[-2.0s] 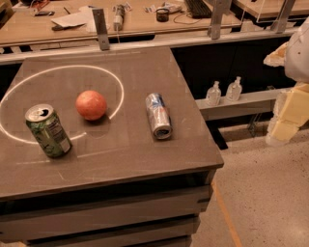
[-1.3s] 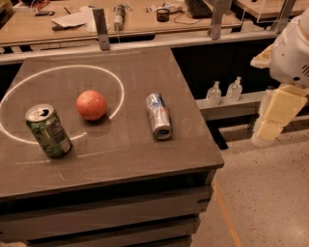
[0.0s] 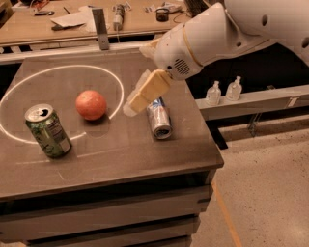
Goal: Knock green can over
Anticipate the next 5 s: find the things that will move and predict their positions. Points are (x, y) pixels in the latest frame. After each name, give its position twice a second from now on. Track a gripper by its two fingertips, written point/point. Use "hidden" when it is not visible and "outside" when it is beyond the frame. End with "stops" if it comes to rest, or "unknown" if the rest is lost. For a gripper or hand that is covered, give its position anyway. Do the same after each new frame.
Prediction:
robot gripper: (127, 112)/(141, 49) (96, 109)/(114, 40) (82, 111)/(102, 40) (66, 113)/(88, 44) (47, 122)/(65, 53) (35, 135)/(51, 64) (32, 150)/(47, 78) (27, 166)/(43, 93) (23, 176)/(37, 100) (26, 172)/(41, 102) (25, 163)/(41, 109)

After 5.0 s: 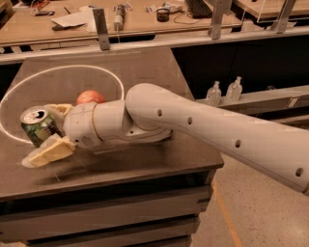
green soda can: (44, 133) (43, 134) (46, 132) (56, 119) (63, 107) (71, 95) (83, 90) (93, 97) (98, 108) (99, 122) (99, 128)
robot gripper: (25, 163)/(41, 109) (25, 147)/(39, 117) (27, 142)/(42, 115) (39, 129)/(53, 103) (48, 118)/(60, 92) (59, 109)/(68, 83) (77, 107)/(81, 79) (87, 115)/(90, 85) (91, 127)/(94, 95) (92, 140)/(95, 109) (94, 147)/(96, 115)

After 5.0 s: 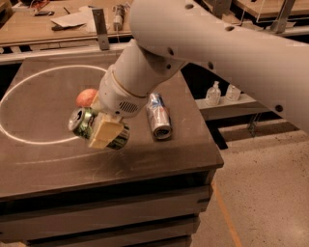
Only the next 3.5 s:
green soda can: (99, 128) (98, 128) (90, 135) (82, 145) (81, 150) (82, 156) (83, 162) (85, 166)
robot gripper: (94, 147)/(96, 115) (95, 147)/(95, 115) (97, 153)/(97, 108) (96, 164)/(96, 103) (86, 176)/(88, 112) (91, 174)/(91, 109) (104, 165)/(100, 102) (103, 167)/(100, 104)

